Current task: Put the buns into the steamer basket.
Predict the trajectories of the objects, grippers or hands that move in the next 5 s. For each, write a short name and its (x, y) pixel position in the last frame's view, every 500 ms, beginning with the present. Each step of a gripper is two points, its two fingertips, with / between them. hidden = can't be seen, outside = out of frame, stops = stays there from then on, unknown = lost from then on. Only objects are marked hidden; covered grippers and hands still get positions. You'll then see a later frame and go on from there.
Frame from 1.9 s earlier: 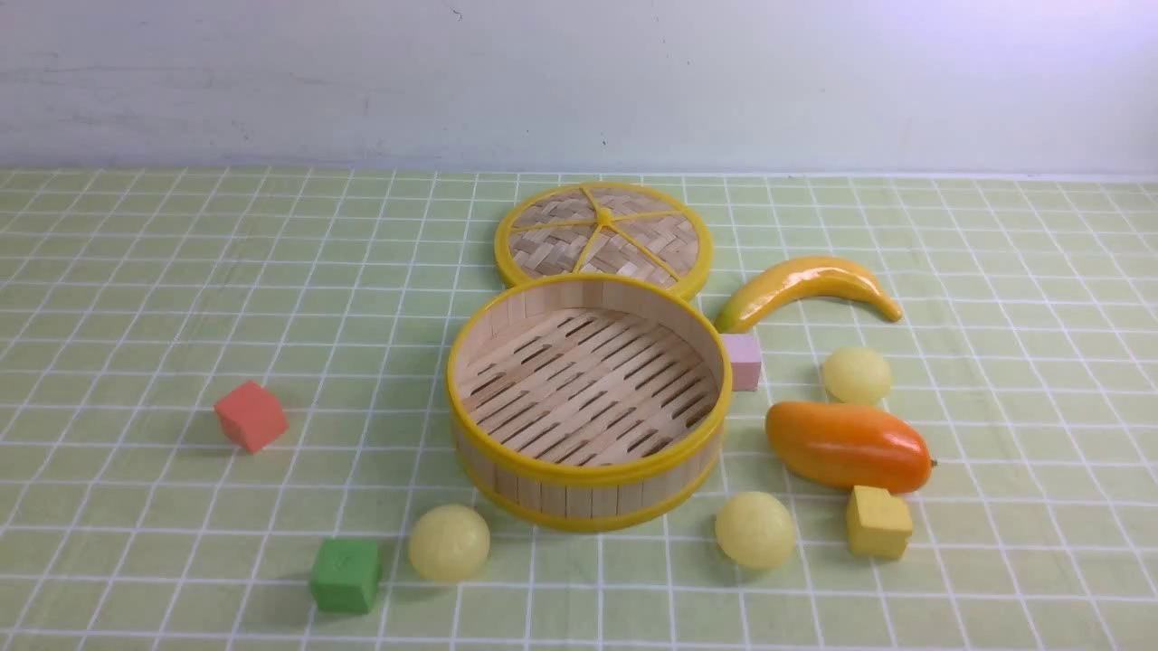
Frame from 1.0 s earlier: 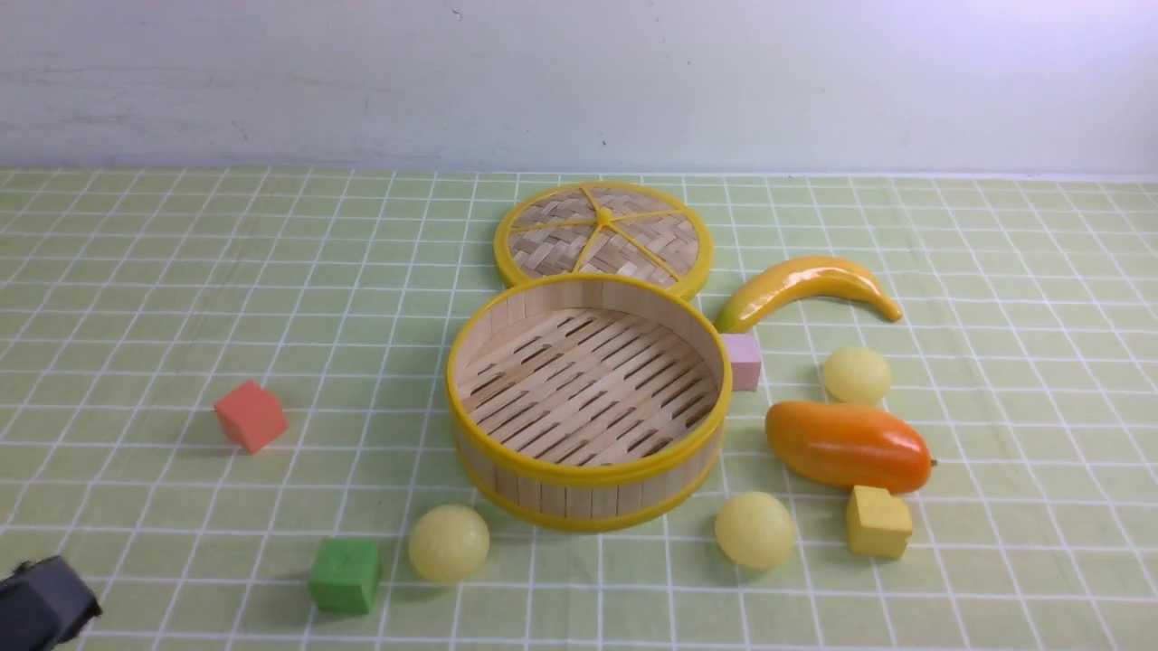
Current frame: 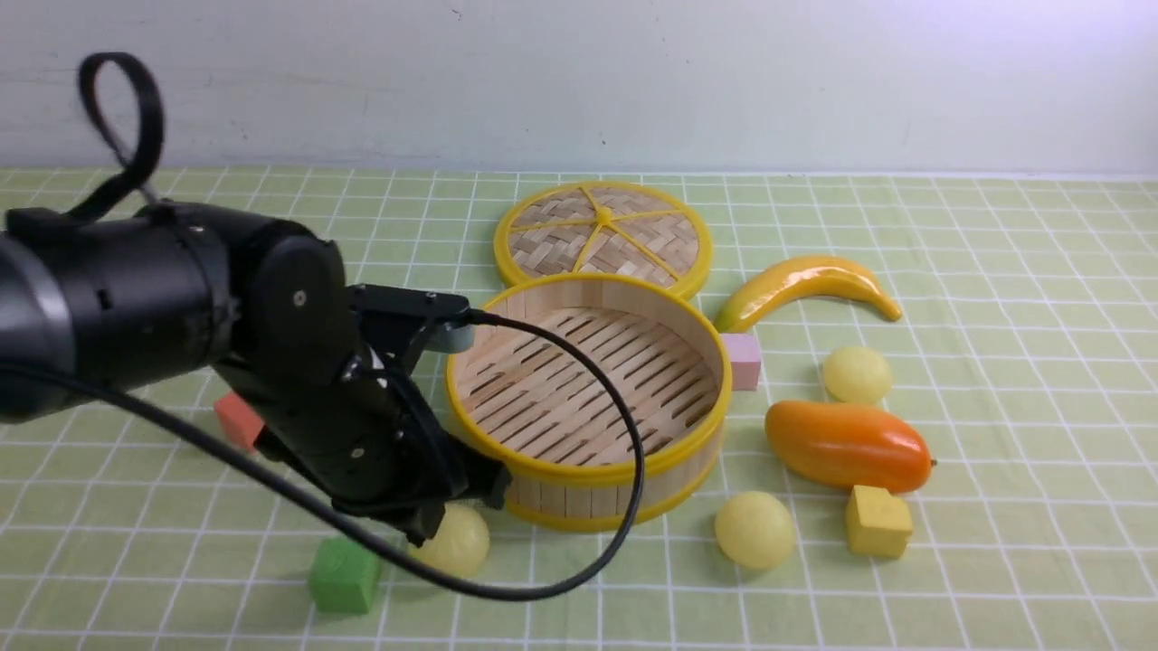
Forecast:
pale yellow bun: (449, 542) (449, 544) (461, 511) (515, 375) (512, 383) stops
robot's left gripper: (432, 523)/(432, 523) (433, 517)/(469, 528) (443, 528)/(443, 528) (522, 354)/(522, 354) (500, 337)/(548, 348) (426, 233)/(426, 233) (183, 489)/(183, 489) (161, 584)/(161, 584) stops
robot's right gripper: outside outside outside outside outside outside outside outside outside (881, 545)/(917, 539) (747, 520)/(780, 509)

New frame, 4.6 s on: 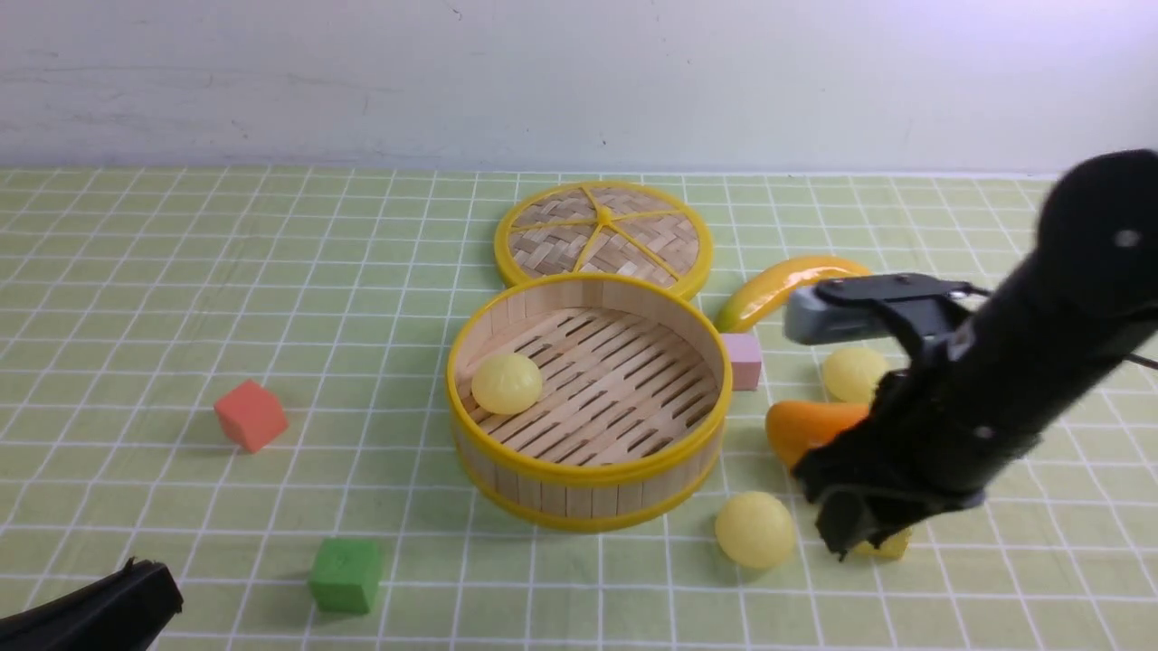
pale yellow bun: (755, 530) (755, 531) (755, 532) (759, 540) (738, 425) (653, 413) (611, 418) stops
pale yellow bun: (856, 376) hidden hidden hidden (856, 376) (856, 376) (856, 376) (856, 376) (856, 376) (857, 367) (771, 326)
robot's right gripper: (823, 535)/(858, 526) (742, 511)/(775, 501) (731, 503)/(763, 494) (750, 520)/(756, 518) (756, 416)/(759, 415) (620, 356)/(624, 355) (612, 369)/(663, 358) (868, 336)/(912, 335) (845, 341)/(885, 344) (845, 360)/(870, 361) (838, 285)/(840, 285)

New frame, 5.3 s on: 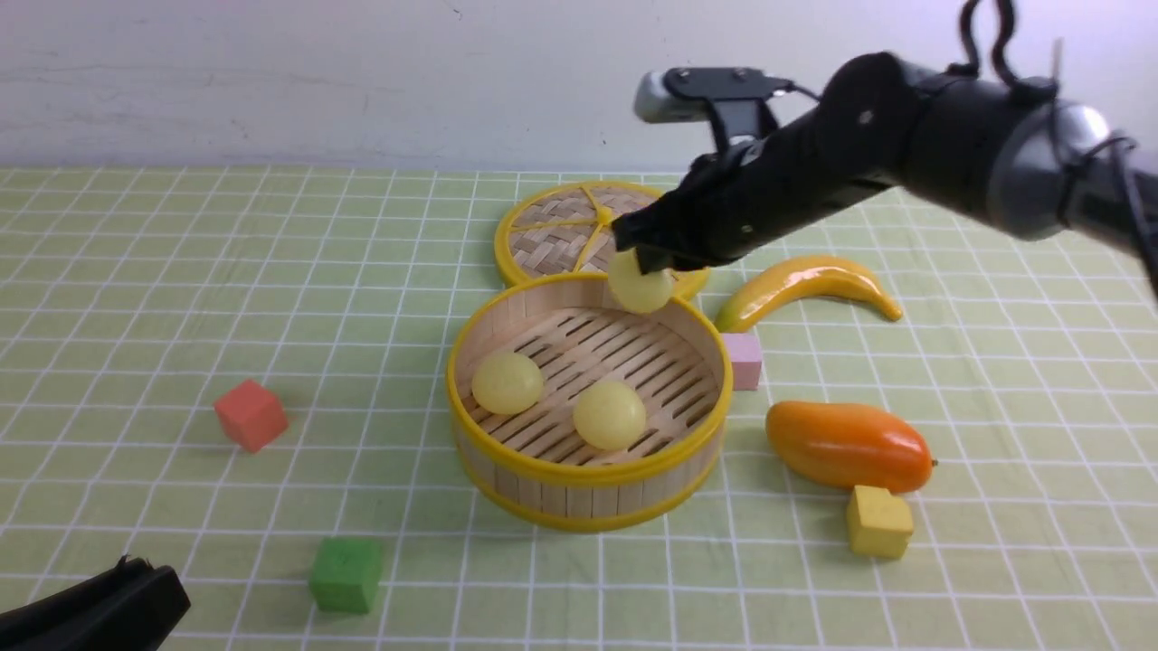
pale yellow bun: (640, 278) (593, 338) stops
robot's left gripper: (151, 582)/(172, 589) (150, 581)/(174, 590) (149, 581)/(175, 590) (149, 580)/(175, 590) (148, 581)/(176, 591) (147, 580)/(177, 592) (146, 581)/(179, 593) (45, 526)/(73, 531) outside outside outside
robot's right gripper: (650, 256)/(653, 255) (583, 321)/(614, 315) (767, 290)/(800, 282) (1029, 486)/(1029, 486) outside outside stops

